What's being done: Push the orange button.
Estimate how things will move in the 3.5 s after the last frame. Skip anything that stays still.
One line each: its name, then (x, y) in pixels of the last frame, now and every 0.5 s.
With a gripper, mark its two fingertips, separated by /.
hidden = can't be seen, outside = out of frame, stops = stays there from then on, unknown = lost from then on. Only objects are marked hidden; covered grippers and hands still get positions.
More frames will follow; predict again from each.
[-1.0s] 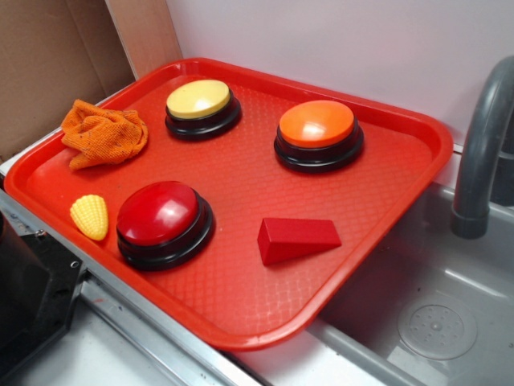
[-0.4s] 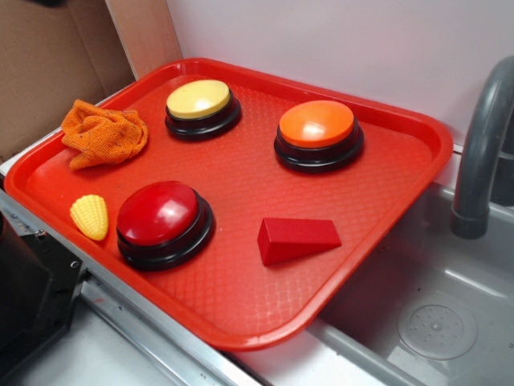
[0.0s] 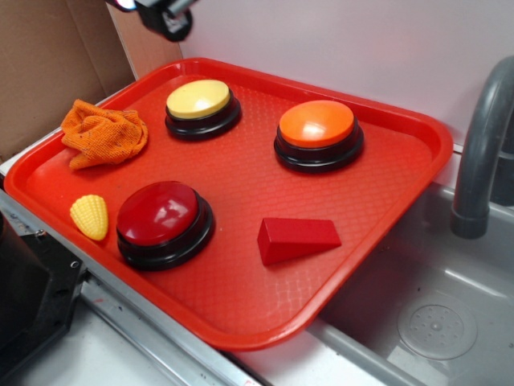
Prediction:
robot's right gripper: (138, 16)/(177, 39) (197, 79)/(239, 103) (200, 81)/(242, 105) (266, 86)/(307, 113) (276, 119)/(315, 148) (231, 57)/(269, 80) (177, 26)/(221, 36) (173, 25)/(218, 34)

